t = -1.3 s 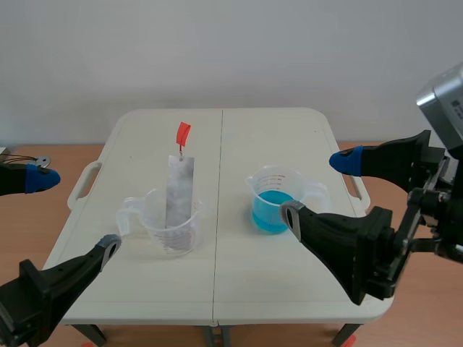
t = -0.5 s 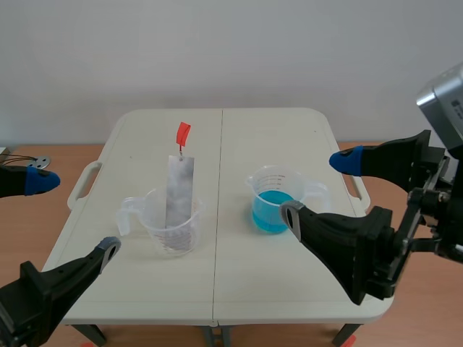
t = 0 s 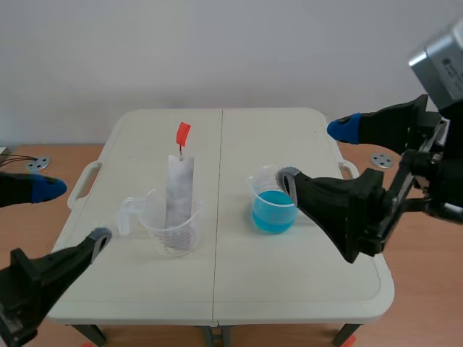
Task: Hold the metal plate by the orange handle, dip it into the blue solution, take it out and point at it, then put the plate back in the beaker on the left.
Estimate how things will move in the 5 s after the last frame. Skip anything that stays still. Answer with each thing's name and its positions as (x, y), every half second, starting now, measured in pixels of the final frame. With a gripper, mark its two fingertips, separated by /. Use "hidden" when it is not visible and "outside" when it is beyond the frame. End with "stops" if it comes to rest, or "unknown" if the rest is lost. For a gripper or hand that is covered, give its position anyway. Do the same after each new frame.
robot's left gripper: (65, 197)/(98, 227) (69, 217)/(69, 217) outside outside outside stops
robot's right gripper: (287, 175)/(333, 134) (240, 156)/(288, 128) (216, 147)/(260, 132) (195, 136)/(237, 125) (165, 131)/(208, 120) (159, 140)/(201, 128) (169, 133)/(193, 127) (176, 128)/(185, 126) (180, 128)/(181, 128) (179, 123)/(179, 123) (159, 129)/(159, 129)

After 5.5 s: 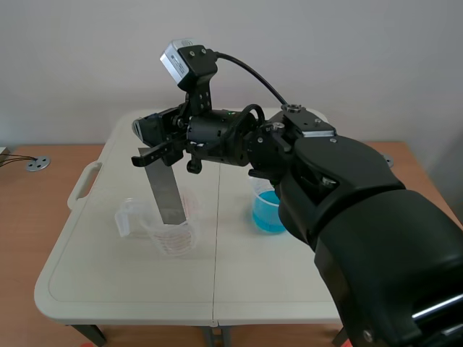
metal plate with orange handle: (162, 182) (150, 178) (157, 136) (205, 116) (254, 96) (294, 83) (298, 95) (299, 98) (297, 98) stops
robot's left gripper: outside outside outside outside outside (62, 158)/(62, 158) (138, 145)/(138, 145) (202, 159)/(202, 159) (233, 141)/(233, 141) (246, 147)/(246, 147) (245, 145)/(245, 145)
robot's right gripper: (141, 125)/(142, 125) (125, 116)/(125, 116) (124, 60)/(125, 60) outside outside outside (301, 9)/(301, 9) stops

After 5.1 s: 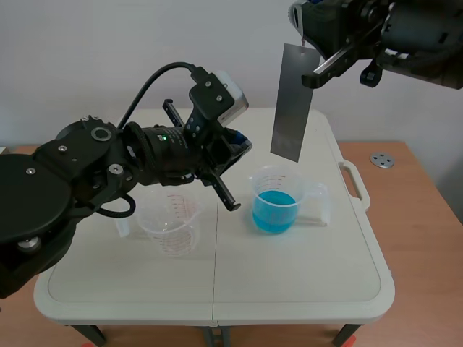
metal plate with orange handle: (294, 98) (295, 109) (293, 125) (289, 148) (285, 176) stops
robot's left gripper: (245, 145)/(245, 145) (191, 154)/(191, 154) (92, 157)/(92, 157) (12, 209)/(12, 209) outside stops
robot's right gripper: (300, 9)/(301, 9) (301, 18)/(302, 17) (302, 45)/(303, 45) (292, 84)/(292, 84) (285, 130)/(285, 130) (285, 137)/(285, 137) stops

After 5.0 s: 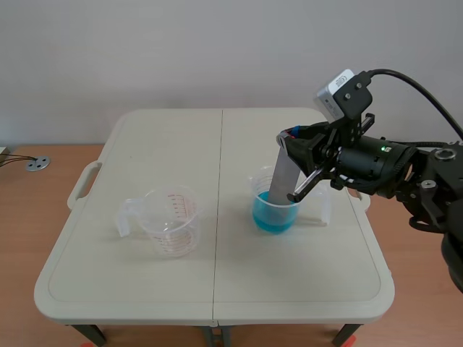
metal plate with orange handle: (284, 179) (281, 158) (289, 141) (291, 115) (289, 100) stops
robot's left gripper: outside outside outside (26, 222)/(26, 222) (93, 181)/(93, 181) (178, 160)/(178, 160) (234, 165)/(234, 165) (253, 145)/(253, 145) (258, 146)/(258, 146) (247, 154)/(247, 154) (161, 173)/(161, 173)
robot's right gripper: (284, 137)/(285, 136) (281, 108)/(282, 108) (290, 76)/(291, 76) (294, 43)/(295, 42) (293, 15)/(294, 14) stops

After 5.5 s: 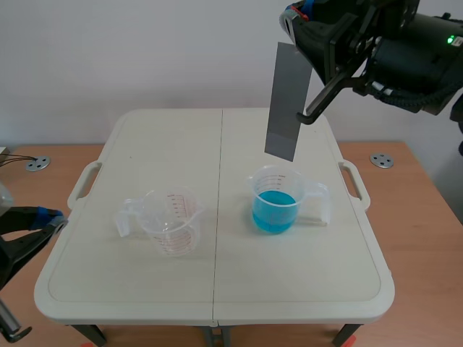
metal plate with orange handle: (288, 97) (253, 82) (205, 82) (168, 101) (149, 125) (140, 138) (144, 150) (154, 172) (160, 196) (166, 201) (171, 196)
robot's left gripper: (61, 219)/(61, 219) outside outside outside outside outside outside outside outside outside outside
robot's right gripper: (293, 13)/(294, 12) outside outside (134, 14)/(134, 13) (123, 48)/(124, 47) (107, 67)/(107, 66) (109, 70)/(109, 69) (130, 112)/(131, 111) (139, 143)/(139, 142) (140, 159)/(145, 152) (136, 169)/(163, 133)

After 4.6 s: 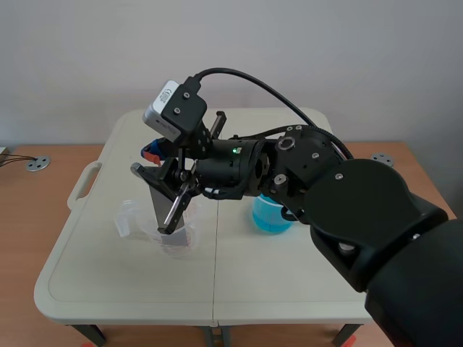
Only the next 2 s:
metal plate with orange handle: (167, 201) (172, 195) stops
robot's left gripper: outside outside outside outside (12, 153)/(75, 197)
robot's right gripper: (139, 164)/(148, 151) (133, 173)/(166, 130) (118, 120)/(168, 72) (190, 112)/(245, 68) (283, 196)/(332, 154)

